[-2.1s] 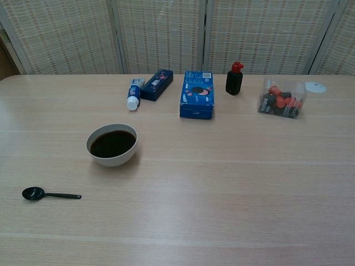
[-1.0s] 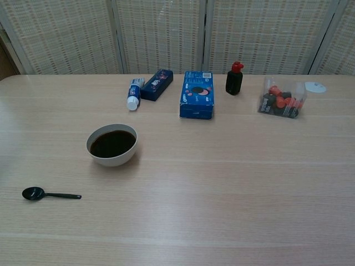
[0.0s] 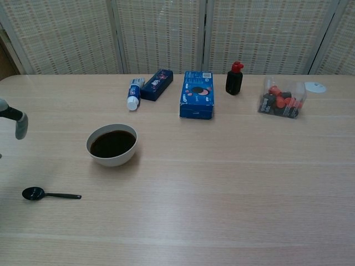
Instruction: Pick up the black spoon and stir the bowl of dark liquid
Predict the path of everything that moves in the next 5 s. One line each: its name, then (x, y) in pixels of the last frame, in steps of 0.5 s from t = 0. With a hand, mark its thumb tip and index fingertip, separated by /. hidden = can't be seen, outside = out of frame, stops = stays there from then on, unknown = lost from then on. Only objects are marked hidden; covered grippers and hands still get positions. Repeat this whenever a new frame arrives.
black plastic spoon: (51, 194) (51, 194) (51, 194) (51, 194) (51, 194) (51, 194) (50, 198) (50, 199) (53, 194) (51, 183) (40, 156)
left robot hand: (1, 156)/(19, 138) (23, 172)/(42, 156) (47, 189)/(61, 174) (58, 197)/(69, 184) (61, 201)/(71, 187) (60, 206)/(70, 192) (60, 212)/(70, 199) (65, 207)/(70, 201) (66, 204)/(69, 200) (63, 195)/(62, 191) (56, 166)/(52, 160)

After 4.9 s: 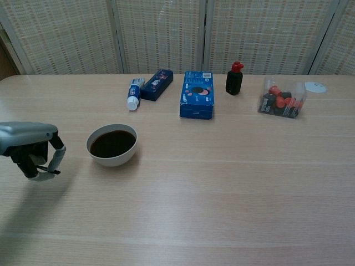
black plastic spoon: (35, 165) (56, 123) (91, 111) (118, 121) (120, 132) (108, 135) (102, 143) (116, 145) (117, 140) (104, 136) (100, 145)
left robot hand: (53, 176)/(50, 170) (67, 125)/(59, 120) (97, 105)/(88, 101) (124, 114)/(114, 110) (127, 125)/(118, 121) (111, 127)/(103, 123) (105, 138)/(98, 134) (125, 141)/(117, 136) (120, 134)/(113, 129) (100, 132)/(93, 127) (99, 142)/(92, 137)

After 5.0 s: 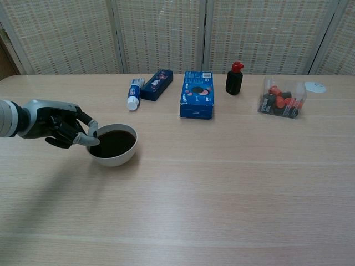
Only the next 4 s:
black plastic spoon: (100, 145) (115, 144) (115, 138) (103, 136) (98, 144) (96, 142) (123, 134) stops
left robot hand: (99, 142)/(92, 137) (121, 141)/(114, 136) (114, 135)/(107, 130) (96, 133)/(89, 128) (95, 139)/(88, 134) (89, 137)/(84, 132) (75, 124)/(86, 104) (38, 98)/(46, 74) (4, 84)/(11, 55)

